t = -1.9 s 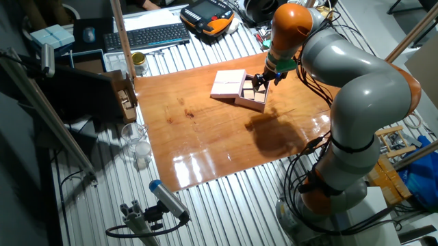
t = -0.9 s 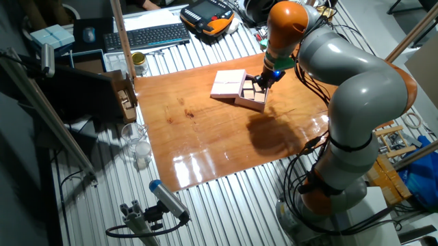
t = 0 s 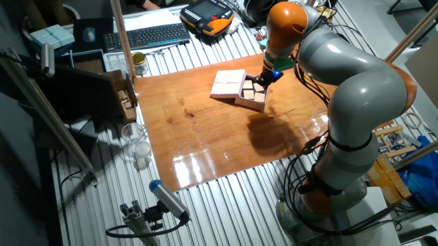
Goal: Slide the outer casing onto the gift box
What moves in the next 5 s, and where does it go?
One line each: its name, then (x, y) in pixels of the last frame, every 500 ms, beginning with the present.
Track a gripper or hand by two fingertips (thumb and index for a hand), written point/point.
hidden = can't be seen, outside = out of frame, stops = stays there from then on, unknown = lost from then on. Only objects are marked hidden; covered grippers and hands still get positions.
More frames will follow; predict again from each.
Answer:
human hand: outside outside outside outside outside outside outside (159, 5)/(162, 8) outside (208, 27)/(211, 35) (242, 58)/(244, 66)
gripper: (264, 88)/(264, 88) (261, 87)/(261, 87) (256, 89)/(256, 89) (252, 89)/(252, 89) (248, 90)/(248, 90) (245, 93)/(245, 93) (244, 94)/(244, 94) (244, 94)/(244, 94) (244, 94)/(244, 94) (244, 93)/(244, 93) (245, 91)/(245, 91)

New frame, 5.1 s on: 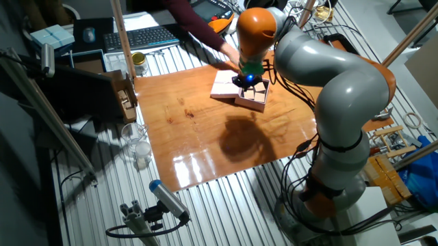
pink gift box lid: (228, 84) (229, 86) (237, 90) stops
pink box with wooden blocks: (253, 94) (257, 96) (264, 101) stops
human hand: (250, 66)/(252, 74) (256, 77)/(255, 85) (265, 83)/(262, 92) (242, 86)/(236, 95) (239, 92)/(232, 99) (234, 87)/(227, 98) (223, 73)/(220, 89) (200, 61)/(200, 72) (187, 38)/(188, 45) (174, 15)/(176, 19) (166, 1)/(168, 3)
gripper: (244, 90)/(244, 90) (239, 87)/(239, 87) (240, 85)/(240, 85) (241, 82)/(241, 82) (242, 81)/(242, 81) (242, 81)/(242, 81) (244, 79)/(244, 79) (245, 78)/(245, 78) (245, 79)/(245, 79) (243, 81)/(243, 81) (238, 89)/(238, 89)

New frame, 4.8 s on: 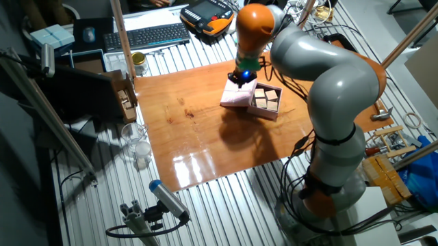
gripper: (239, 86)/(239, 86) (237, 91)/(237, 91) (236, 92)/(236, 92) (236, 93)/(236, 93) (236, 93)/(236, 93) (236, 93)/(236, 93) (236, 93)/(236, 93) (235, 93)/(235, 93) (228, 94)/(228, 94) (222, 95)/(222, 95) (219, 95)/(219, 95)

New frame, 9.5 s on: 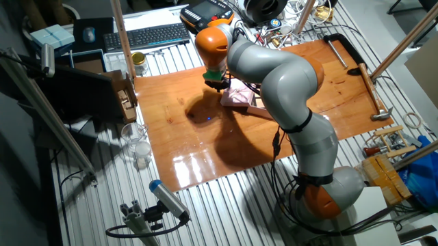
gripper: (218, 90)/(218, 90) (219, 90)/(219, 90) (220, 90)/(220, 90) (221, 91)/(221, 91) (222, 91)/(222, 91) (224, 90)/(224, 90) (225, 91)/(225, 91) (226, 91)/(226, 91) (227, 92)/(227, 92) stops

